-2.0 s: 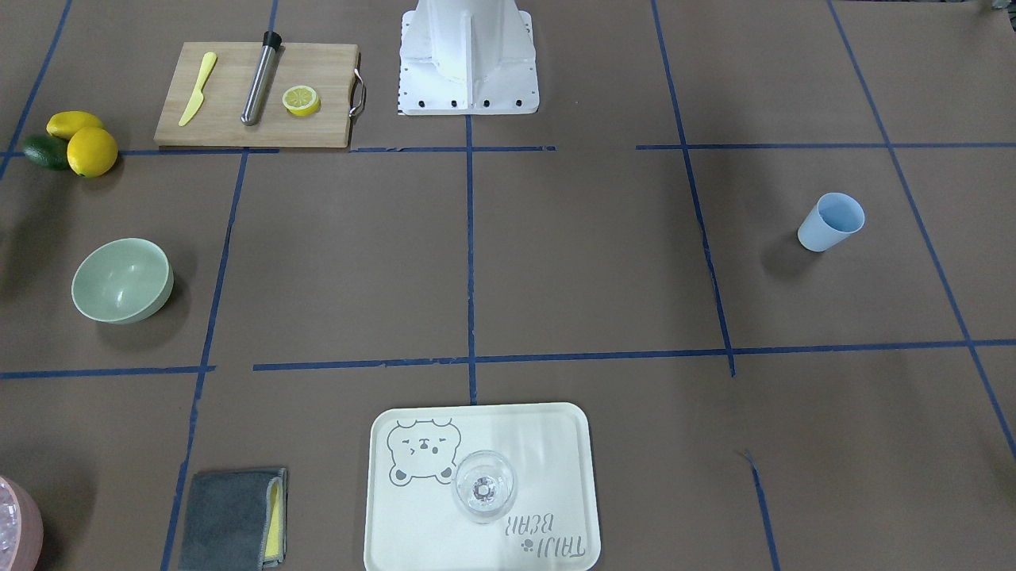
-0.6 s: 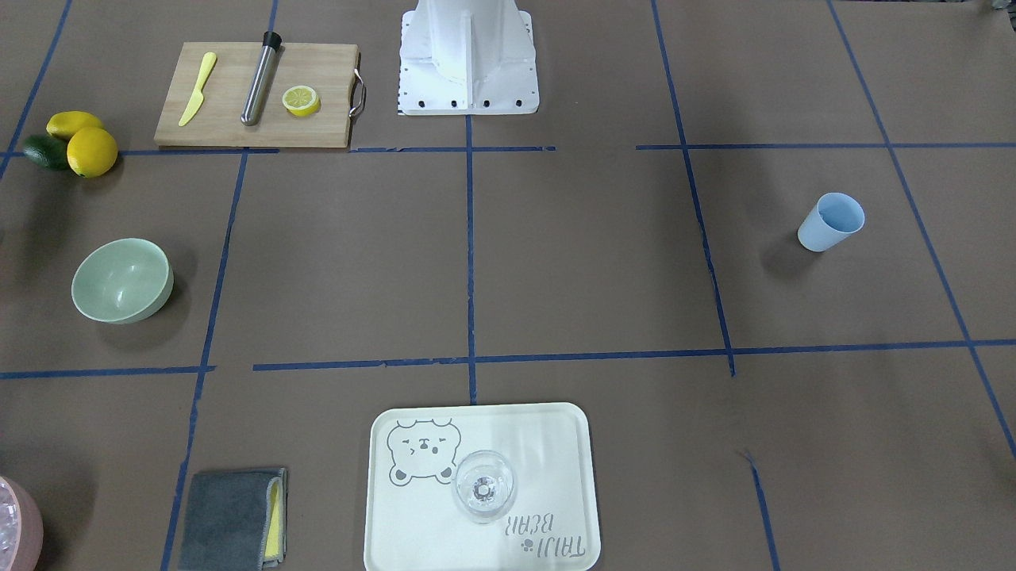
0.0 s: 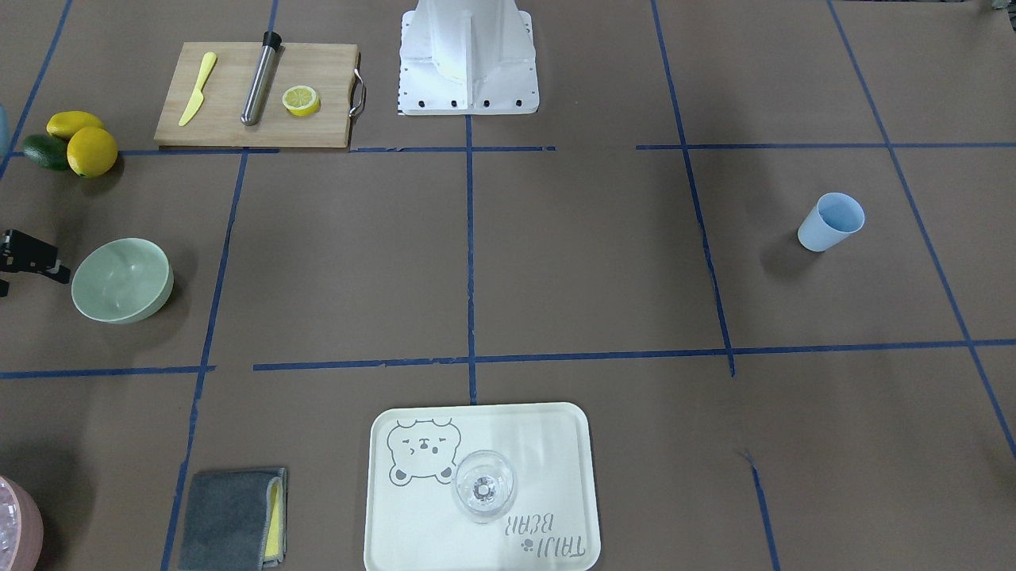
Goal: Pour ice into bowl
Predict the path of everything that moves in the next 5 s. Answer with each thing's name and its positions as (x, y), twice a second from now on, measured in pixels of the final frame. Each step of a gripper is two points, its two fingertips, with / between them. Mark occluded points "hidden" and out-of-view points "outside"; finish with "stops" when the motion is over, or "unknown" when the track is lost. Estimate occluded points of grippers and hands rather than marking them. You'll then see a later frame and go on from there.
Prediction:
pale green bowl: (122, 281) (122, 278) (121, 276) (176, 271) (293, 264) (411, 257) (494, 252) (521, 250) (547, 249) stops
robot's left gripper: outside outside outside outside outside outside outside outside outside/(978, 190) (991, 227)/(929, 216) (953, 208)/(898, 194)
robot's right gripper: (66, 278)/(10, 290) (116, 295)/(59, 302) (107, 284)/(71, 288) (111, 276)/(108, 276) (180, 281)/(177, 281) (352, 265)/(349, 265) (490, 250)/(487, 250) (520, 246)/(517, 245) (533, 244)/(509, 239) (505, 243)/(454, 234) (427, 258)/(376, 249)

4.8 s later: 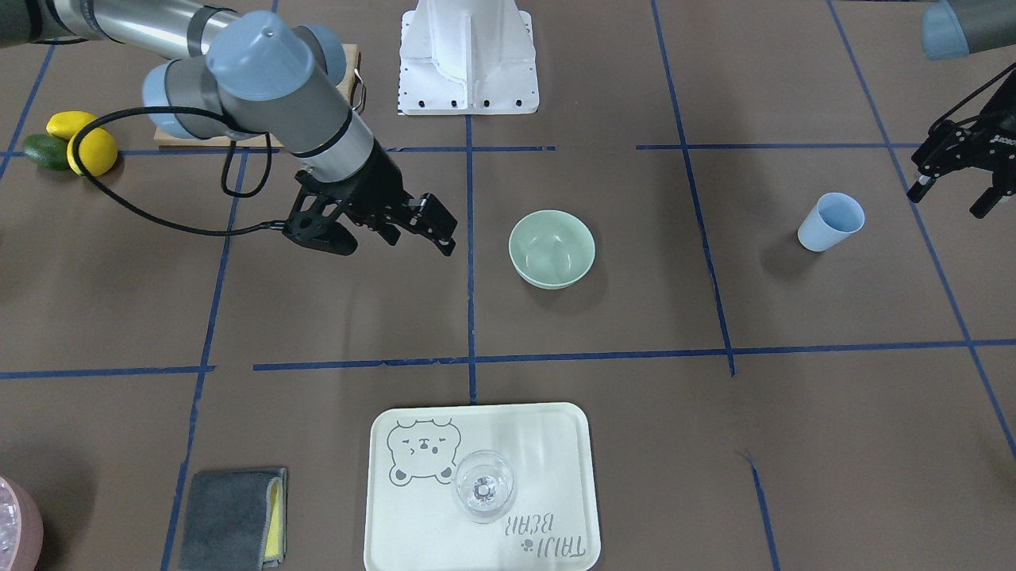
robot's left gripper: (974, 216)/(915, 201) (915, 207)/(862, 199) (882, 189)/(835, 187) (866, 186)/(815, 185) (860, 194)/(812, 195) (867, 207)/(817, 210) (856, 216)/(807, 219) (845, 223)/(795, 226) (850, 226)/(800, 230) (858, 230)/(808, 235) (858, 236)/(809, 241)
robot's right gripper: (449, 252)/(398, 242) (419, 262)/(368, 253) (420, 262)/(369, 254) (419, 265)/(367, 257) (416, 267)/(364, 260) stops

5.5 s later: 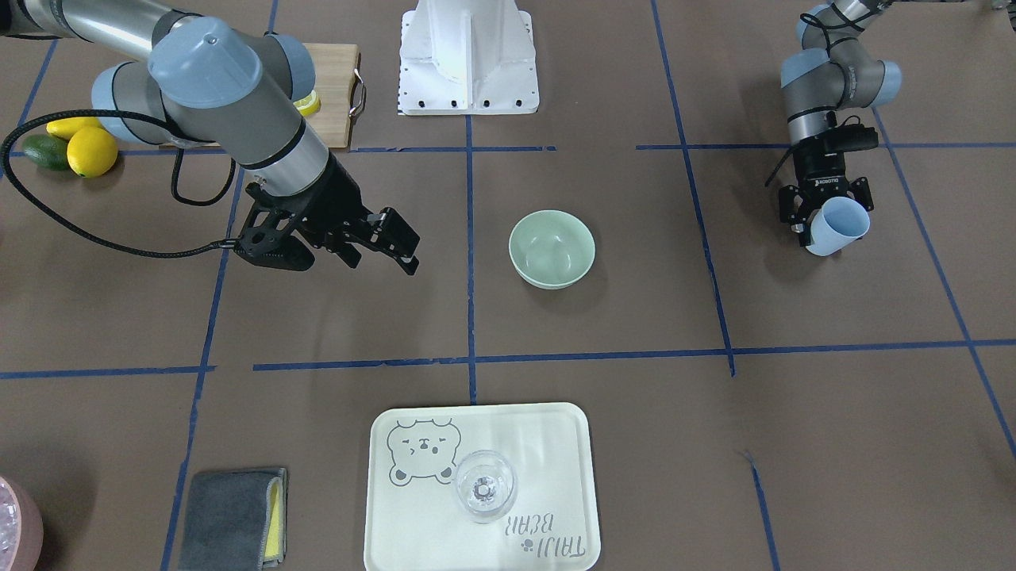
light blue cup: (837, 225) (808, 229) (779, 232) (743, 233) (678, 225) (634, 221) (609, 222) (597, 222) (598, 222) (599, 218) (600, 210)
clear ice cubes: hidden hidden hidden hidden (645, 217) hidden hidden hidden (543, 252) stops
robot's left gripper: (856, 241)/(808, 247) (853, 247)/(815, 252) (826, 263)/(786, 263) (762, 262)/(716, 259) (702, 258)/(655, 256) (657, 248)/(614, 249) (630, 246)/(601, 250) (616, 243)/(611, 248) (606, 240)/(616, 245) (607, 238)/(623, 242) (607, 229)/(622, 236)
robot's right gripper: (413, 271)/(360, 265) (412, 271)/(359, 265) (411, 272)/(358, 267) (386, 284)/(332, 279) (361, 295)/(307, 289) (312, 311)/(258, 303) (296, 315)/(243, 305) (291, 315)/(238, 304) (286, 314)/(234, 303) stops

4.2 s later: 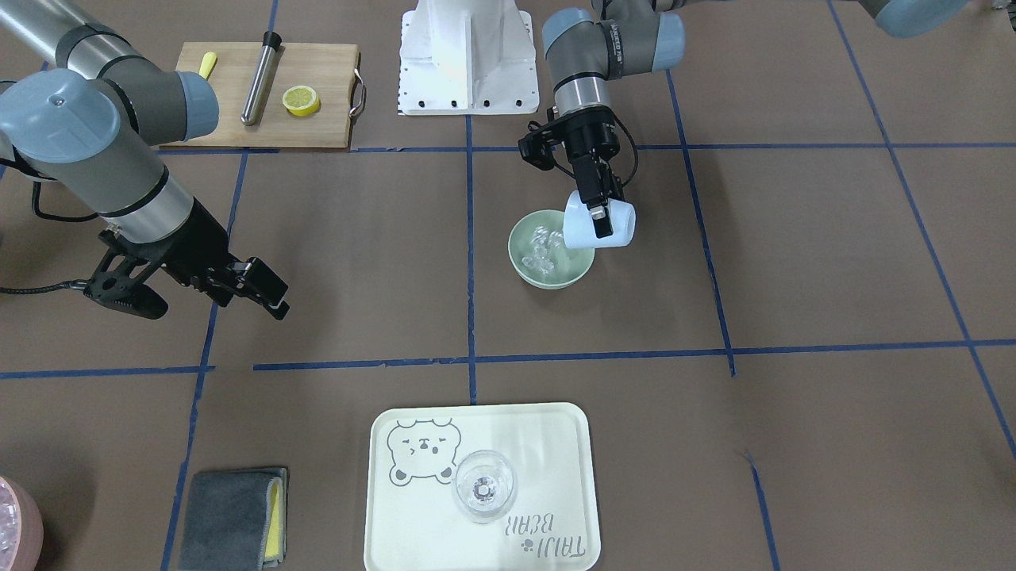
light blue cup: (599, 222) (600, 214) (601, 206) (605, 200) (628, 198) (684, 201) (757, 205) (815, 210) (822, 217) (829, 224) (832, 225)
robot's left gripper: (608, 240)/(621, 244) (606, 236)/(624, 240) (615, 225)/(619, 234) (631, 220)/(606, 228) (659, 222)/(619, 230) (710, 224)/(669, 235) (777, 225)/(736, 236) (838, 233)/(799, 240) (857, 242)/(819, 248) (841, 246)/(804, 251) (846, 247)/(810, 250)

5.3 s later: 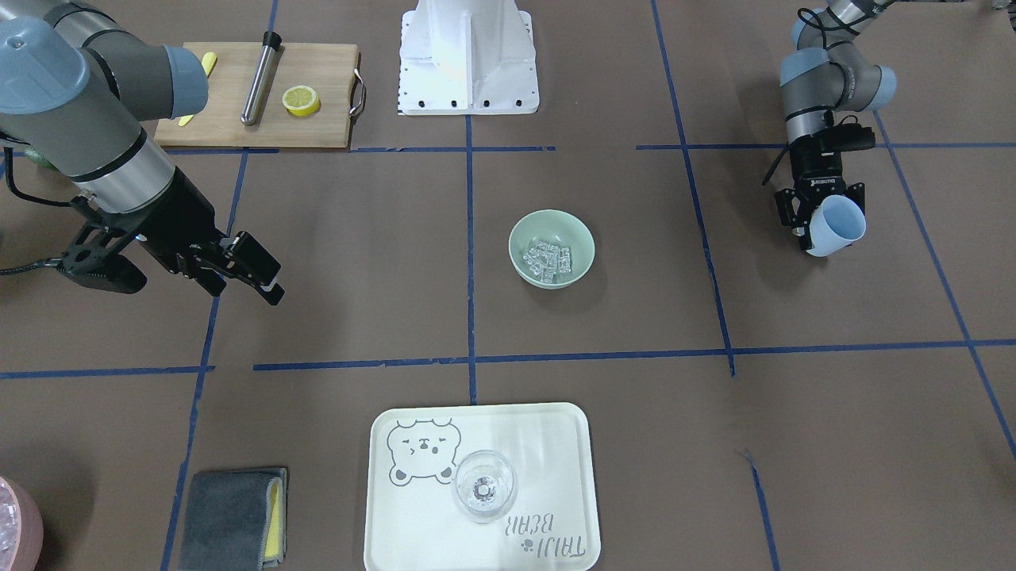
robot's left gripper: (845, 247)/(809, 251) (846, 247)/(808, 250) (847, 240)/(795, 242) (836, 235)/(784, 233) (837, 220)/(785, 216) (841, 199)/(790, 190) (867, 192)/(816, 177) (947, 204)/(891, 185) (1014, 226)/(955, 208) outside/(975, 209) outside/(976, 207)
robot's right gripper: (278, 300)/(224, 293) (278, 300)/(225, 292) (278, 300)/(225, 292) (279, 299)/(226, 292) (280, 296)/(226, 289) (295, 285)/(241, 279) (371, 247)/(319, 244) (453, 218)/(401, 217) (516, 234)/(465, 230) (535, 242)/(484, 234) (532, 253)/(486, 245)

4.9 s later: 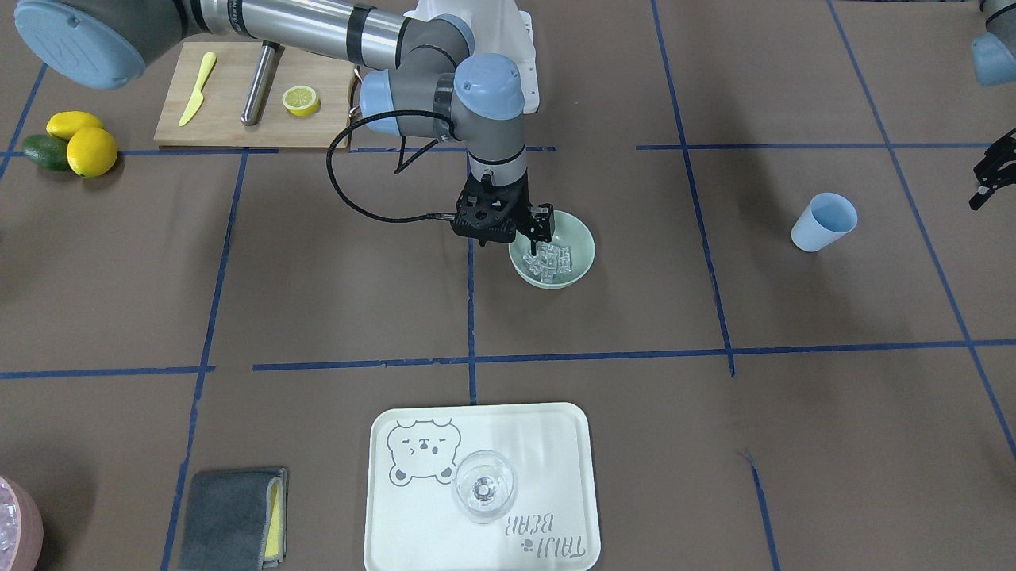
pale green bowl: (551, 249) (551, 249) (551, 249) (560, 253) (456, 251) (341, 248) (250, 245) (173, 242) (105, 240) stops
clear ice cubes: (546, 260) (546, 260) (547, 260) (559, 269) (463, 266) (356, 262) (269, 257) (193, 253) (127, 249) stops
robot's left gripper: outside/(976, 207) outside/(976, 208) outside/(977, 207) outside/(978, 201) outside/(978, 194) outside/(977, 195) outside/(978, 203) outside/(997, 214) outside stops
robot's right gripper: (534, 252)/(486, 244) (529, 253)/(494, 248) (529, 251)/(508, 249) (522, 252)/(519, 252) (475, 247)/(473, 247) (321, 249)/(319, 249) (150, 248)/(147, 248) (73, 243)/(70, 243) (70, 248)/(68, 248) (79, 252)/(68, 253) (72, 244)/(20, 250)

